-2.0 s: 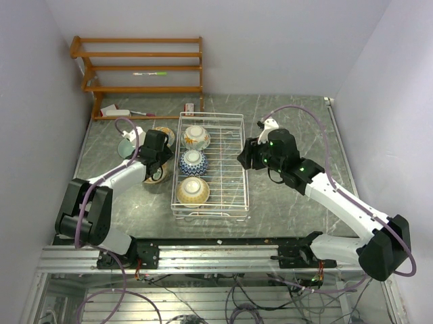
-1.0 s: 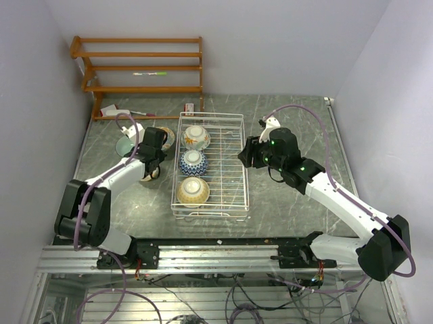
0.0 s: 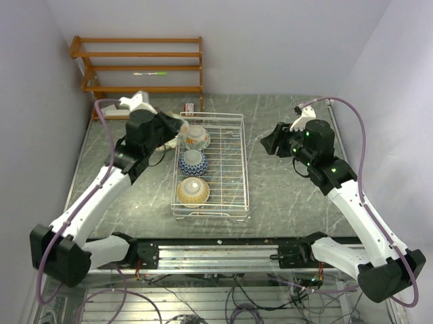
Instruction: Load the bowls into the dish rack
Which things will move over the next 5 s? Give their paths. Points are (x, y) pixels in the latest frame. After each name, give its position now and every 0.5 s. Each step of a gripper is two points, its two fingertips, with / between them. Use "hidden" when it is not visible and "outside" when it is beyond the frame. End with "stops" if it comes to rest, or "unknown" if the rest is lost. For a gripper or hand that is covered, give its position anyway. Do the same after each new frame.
white bowl with orange flowers: (172, 131) (222, 129) (231, 139) (231, 145) (224, 148) (228, 145) (232, 141) (233, 140) (227, 142) (225, 141) (232, 138)
robot's left gripper: (181, 122)/(182, 122) (226, 124)/(227, 123) (238, 134)/(238, 133) (236, 141)/(236, 141) (229, 144)/(231, 143) (221, 141)/(221, 141) (236, 136)/(236, 136) (233, 137)/(234, 136) (225, 139)/(226, 137) (221, 138)/(221, 138) (232, 134)/(232, 134)
robot's right gripper: (262, 140)/(273, 139) (265, 139)/(276, 139) (266, 143)/(276, 144) (265, 146)/(276, 146) (265, 148)/(275, 148) stops

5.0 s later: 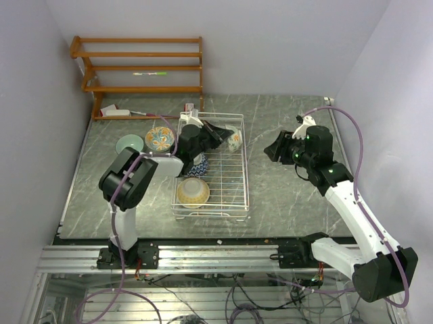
white bowl with orange flowers: (233, 138) (232, 137) (220, 138) (222, 144) (225, 149) (225, 144) (225, 139) stops
robot's left gripper: (233, 134)/(233, 134) (230, 138)/(231, 136) (221, 149)/(223, 147) (217, 152)/(222, 148) (213, 148)/(218, 146) (225, 151)/(230, 150) (224, 149)/(229, 148) (210, 135)/(224, 134) (149, 136)/(165, 131) (140, 142)/(154, 137) (137, 141)/(150, 136)
robot's right gripper: (265, 149)/(276, 150) (265, 149)/(276, 150) (265, 150)/(275, 151) (265, 151)/(275, 151) (264, 150)/(274, 151) (264, 149)/(275, 150) (265, 150)/(275, 151) (264, 149)/(274, 150) (260, 150)/(274, 151) (259, 150)/(273, 151) (257, 154)/(271, 155)

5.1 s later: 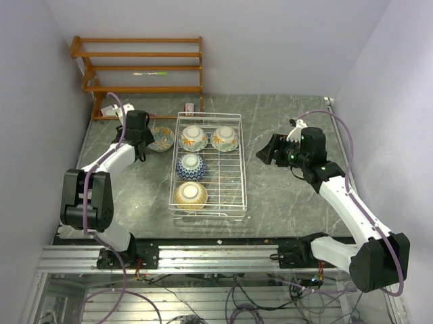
pale green bowl: hidden hidden (130, 148) (130, 144) (130, 140) (157, 135) (215, 140) (237, 157) (238, 160) stops
robot's left gripper: (133, 143)/(146, 138) (129, 144)/(140, 137) (132, 145)/(143, 139) (137, 143)/(137, 142) (132, 145)/(132, 145) (161, 123)/(161, 123) (220, 131)/(220, 131) (237, 152)/(237, 152) (236, 154)/(236, 154) (235, 154)/(235, 154) (231, 159)/(232, 158)
robot's right gripper: (257, 154)/(271, 155) (257, 154)/(270, 155) (256, 155)/(269, 156) (256, 154)/(270, 155) (258, 154)/(272, 155) (260, 154)/(274, 155) (263, 153)/(277, 156) (265, 153)/(279, 155) stops

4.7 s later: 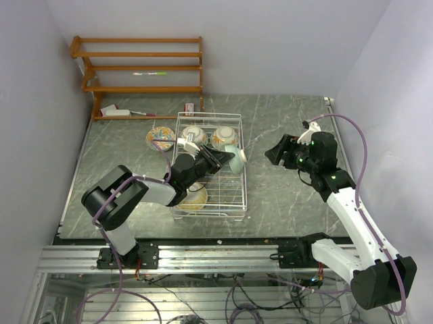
pale green bowl: (235, 159) (234, 160) (225, 159) (222, 160) (218, 162) (216, 164) (217, 168) (218, 171) (219, 165) (220, 160) (220, 160)
robot's left gripper: (233, 156)/(234, 155) (230, 160)/(232, 159) (228, 163)/(229, 162) (225, 162)/(225, 162) (222, 165)/(223, 164) (217, 178)/(220, 175) (210, 182)/(216, 179) (209, 184)/(216, 182) (209, 173)/(215, 172) (210, 172)/(217, 171) (197, 147)/(211, 146)

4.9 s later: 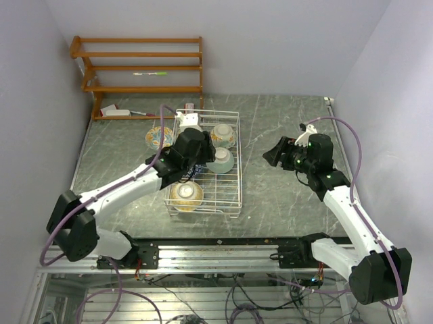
orange and blue patterned bowl: (160, 138) (160, 138) (160, 138) (159, 138) (156, 138) (156, 139) (168, 145) (185, 153) (200, 154) stops
robot's left gripper: (201, 151)/(214, 150) (151, 132)/(168, 125) (136, 142)/(149, 133) (142, 146)/(152, 140) (149, 143)/(149, 143) (135, 139)/(135, 139) (140, 136)/(140, 136) (172, 152)/(172, 152) (188, 153)/(188, 153) stops
robot's right gripper: (264, 154)/(278, 157) (263, 155)/(277, 157) (263, 156)/(276, 158) (262, 157)/(276, 159) (262, 157)/(276, 159) (261, 156)/(273, 157) (238, 165)/(250, 161) (224, 162)/(235, 154) (196, 185)/(205, 170) (195, 184)/(206, 168) (190, 179)/(200, 164)

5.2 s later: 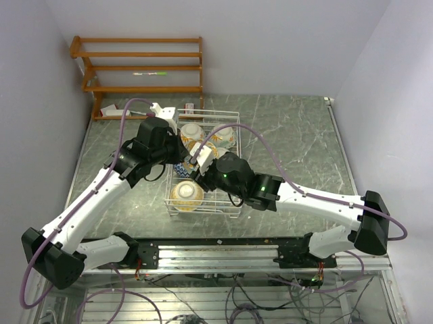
orange and blue patterned bowl: (200, 157) (201, 160) (209, 176) (212, 183) hidden hidden hidden hidden (222, 176) (218, 177) (210, 176)
robot's left gripper: (187, 153)/(187, 153) (187, 153)/(187, 153) (176, 142)/(189, 143) (175, 151)/(185, 152) (166, 157)/(177, 157) (164, 160)/(175, 160) (156, 164)/(167, 164) (155, 164)/(166, 164) (152, 160)/(163, 160) stops
robot's right gripper: (192, 175)/(198, 166) (189, 175)/(192, 170) (197, 168)/(198, 166) (201, 176)/(211, 166) (197, 179)/(215, 171) (191, 179)/(209, 175) (196, 179)/(208, 177) (203, 173)/(205, 173) (209, 171)/(210, 171) (204, 171)/(205, 171) (207, 168)/(208, 168)

